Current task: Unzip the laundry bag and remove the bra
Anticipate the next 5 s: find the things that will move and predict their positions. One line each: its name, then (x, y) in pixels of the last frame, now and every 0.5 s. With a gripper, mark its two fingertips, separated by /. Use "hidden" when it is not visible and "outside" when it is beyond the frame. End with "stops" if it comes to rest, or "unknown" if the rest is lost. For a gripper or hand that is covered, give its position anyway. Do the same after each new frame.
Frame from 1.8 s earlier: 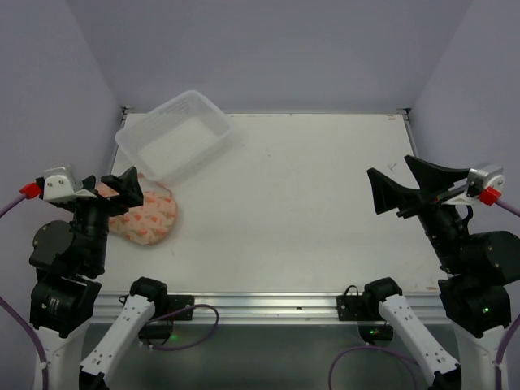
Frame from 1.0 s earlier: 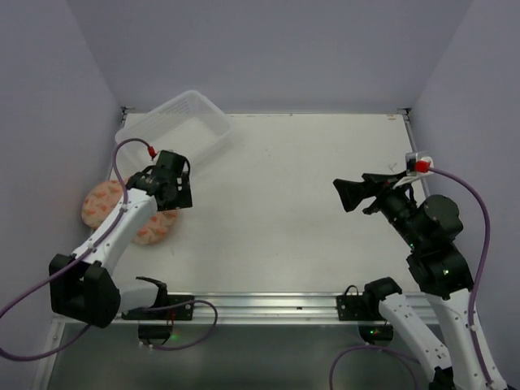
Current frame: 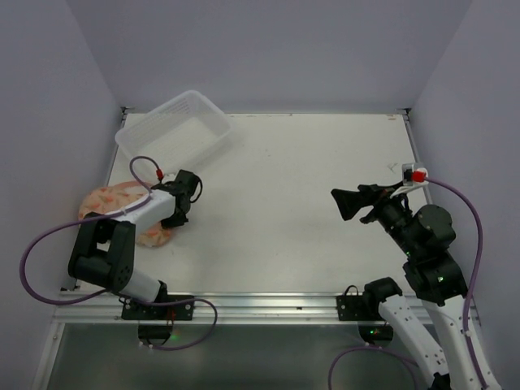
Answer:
peach floral laundry bag: (127, 212) (189, 223) (256, 207) (284, 200) (284, 200) (284, 200) (285, 199) stops
robot's left gripper: (167, 227)/(170, 226) (231, 228)/(231, 228) (299, 216)/(319, 224) (257, 203)/(283, 202) (259, 223)/(275, 215) (271, 220)/(276, 216) (277, 217)/(277, 217) (278, 218)/(278, 218) (279, 215)/(279, 215) (277, 215)/(277, 215) (272, 210)/(272, 210)
robot's right gripper: (334, 189)/(358, 185) (337, 190)/(361, 186) (346, 192)/(372, 189) (345, 194)/(370, 196) (324, 207)/(348, 213) (314, 213)/(336, 218) (290, 231)/(310, 233) (283, 240)/(298, 239) (279, 236)/(292, 235) (285, 234)/(287, 234) (285, 231)/(286, 231)

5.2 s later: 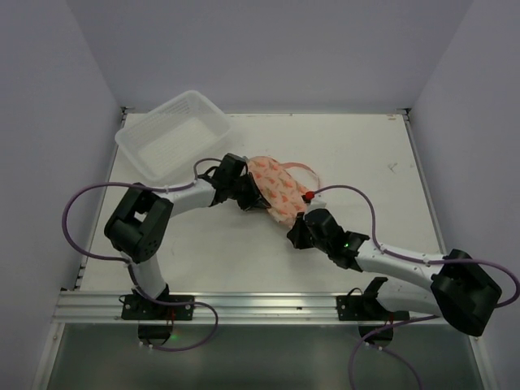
peach floral laundry bag: (283, 193) (280, 192) (272, 186) (276, 191) (283, 195) (295, 197) (290, 202) (280, 202) (279, 196) (272, 194) (266, 194)
robot's left gripper: (269, 206)/(269, 206) (248, 198)/(260, 192) (237, 225)/(253, 212) (254, 217)/(254, 217) (251, 214)/(251, 214) (238, 199)/(257, 189) (251, 212)/(258, 207) (245, 209)/(245, 209) (241, 183)/(244, 182) (235, 191)/(253, 180) (242, 225)/(254, 218)
robot's right gripper: (288, 234)/(288, 234) (287, 236)/(287, 236) (261, 229)/(262, 229) (261, 233)/(262, 233) (290, 237)/(290, 237) (266, 232)/(266, 232) (254, 226)/(254, 226) (289, 230)/(289, 230) (307, 229)/(308, 229) (266, 236)/(266, 236) (246, 233)/(246, 233)

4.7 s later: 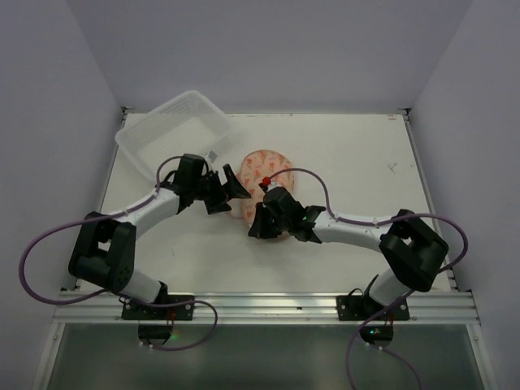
peach floral laundry bag: (266, 194) (266, 194) (276, 194) (276, 192) (271, 191) (273, 193) (276, 192) (278, 195) stops
robot's left gripper: (232, 208)/(250, 196) (248, 220)/(249, 220) (253, 211)/(253, 211) (245, 211)/(248, 211) (226, 226)/(246, 215) (247, 222)/(248, 222) (249, 222)/(249, 222) (256, 238)/(273, 231) (235, 169)/(257, 171) (252, 175)/(262, 178) (258, 180)/(262, 182)
robot's right gripper: (250, 233)/(250, 233) (248, 233)/(249, 233) (295, 239)/(296, 239) (285, 240)/(286, 240) (269, 238)/(269, 238) (265, 238)/(265, 238) (279, 233)/(279, 233) (281, 230)/(302, 229) (304, 210)/(330, 211) (305, 211)/(331, 213) (305, 215)/(330, 218)

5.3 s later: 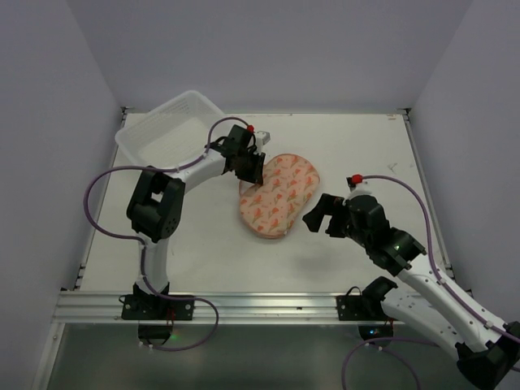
peach floral laundry bag: (279, 196) (279, 196) (279, 196) (282, 195) (293, 207) (301, 215) stops
pink bra: hidden hidden hidden hidden (280, 195) (280, 195) (280, 195) (280, 195) (280, 195) (282, 190) (268, 157)
robot's left gripper: (258, 182)/(262, 183) (258, 183)/(261, 184) (262, 184)/(262, 184) (271, 170)/(271, 170) (335, 214)/(337, 216) (339, 222)/(358, 238) (256, 187)/(275, 190) (241, 205)/(252, 205) (247, 207)/(250, 207) (251, 203)/(251, 203) (269, 152)/(269, 152)
robot's right gripper: (305, 217)/(330, 220) (304, 218)/(329, 221) (304, 217)/(329, 220) (308, 213)/(332, 216) (340, 200)/(362, 206) (374, 200)/(395, 210) (345, 200)/(369, 210) (319, 206)/(342, 214) (318, 207)/(340, 214) (318, 207)/(340, 214) (324, 205)/(346, 213)

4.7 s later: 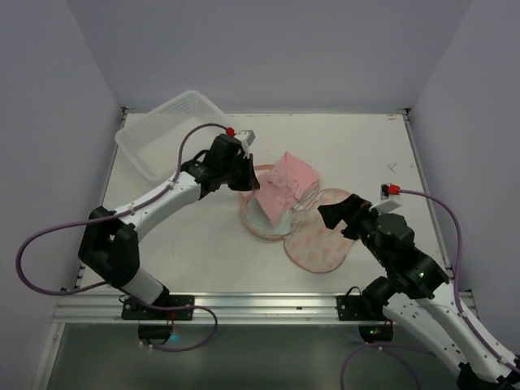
pink bra: (284, 186) (258, 139) (204, 98) (179, 94) (185, 114) (181, 128) (179, 141) stops
robot's left gripper: (259, 186)/(259, 186) (262, 118)/(262, 118) (187, 51)/(187, 51) (166, 48)/(166, 48) (182, 77)/(182, 77) (158, 121)/(158, 121) (142, 131)/(152, 130) (195, 136)/(218, 133) (248, 209)/(264, 208) (246, 209)/(260, 208) (248, 208)/(258, 208)
robot's right gripper: (320, 206)/(342, 214) (326, 205)/(347, 213) (325, 204)/(347, 210) (320, 204)/(344, 211) (317, 204)/(341, 211) (310, 205)/(335, 210) (308, 203)/(333, 208) (310, 201)/(335, 207) (313, 205)/(337, 211) (314, 208)/(336, 215) (313, 209)/(335, 216)

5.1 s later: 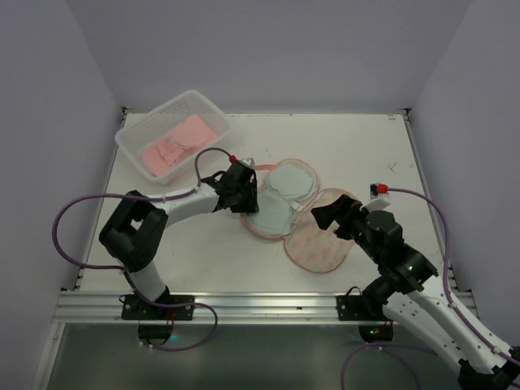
peach floral laundry bag: (301, 215) (301, 215) (301, 215) (301, 215) (301, 215) (301, 215) (301, 215) (301, 215) (296, 214) (276, 220) (265, 224)
mint green bra: (279, 198) (281, 198) (271, 126) (214, 97) (180, 109) (174, 137) (172, 144) stops
robot's left gripper: (249, 210)/(258, 210) (258, 206)/(258, 206) (253, 118)/(253, 118) (184, 70)/(184, 70) (168, 103)/(168, 103) (153, 143)/(157, 143) (146, 131)/(173, 129) (248, 170)/(268, 176) (259, 191)/(263, 192) (232, 218)/(232, 218) (221, 223)/(221, 223)
robot's right gripper: (313, 209)/(335, 216) (314, 210)/(336, 217) (318, 211)/(340, 218) (317, 210)/(339, 217) (316, 208)/(338, 215) (307, 204)/(331, 209) (309, 207)/(333, 217) (315, 220)/(337, 235) (316, 228)/(336, 244) (312, 231)/(335, 246) (307, 237)/(326, 248)

